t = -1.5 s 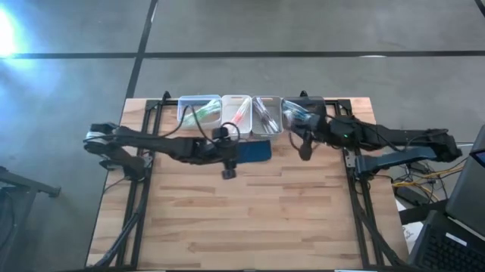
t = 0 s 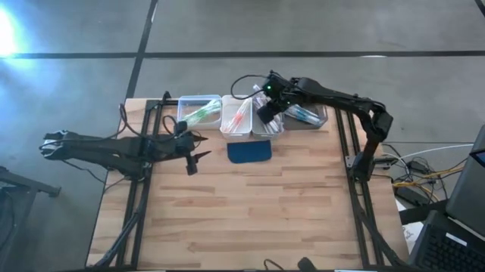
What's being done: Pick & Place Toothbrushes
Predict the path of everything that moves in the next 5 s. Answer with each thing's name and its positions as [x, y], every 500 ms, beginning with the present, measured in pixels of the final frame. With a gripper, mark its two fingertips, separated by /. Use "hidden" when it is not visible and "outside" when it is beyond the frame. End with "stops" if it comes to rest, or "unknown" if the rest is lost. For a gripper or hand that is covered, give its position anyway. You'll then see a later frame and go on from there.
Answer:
robot's left gripper: [207, 139]/[210, 151] [208, 138]/[211, 150] [208, 138]/[211, 150] [208, 138]/[211, 150] [208, 138]/[211, 150] [208, 138]/[211, 150] [211, 142]/[213, 154] [209, 156]/[206, 169] [196, 154]/[194, 168] [190, 153]/[189, 166] [188, 151]/[188, 164]
robot's right gripper: [270, 109]/[271, 109] [270, 113]/[270, 112] [269, 117]/[269, 117] [268, 121]/[268, 120] [263, 120]/[267, 117] [262, 114]/[268, 110] [253, 120]/[254, 118] [247, 145]/[247, 145] [275, 149]/[275, 149] [285, 147]/[285, 147] [291, 151]/[291, 151]

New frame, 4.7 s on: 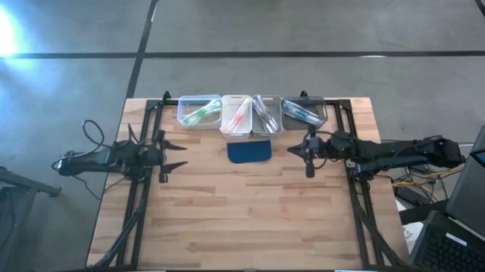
robot's right gripper: [286, 149]/[286, 149] [296, 150]/[296, 150] [305, 144]/[305, 144] stops

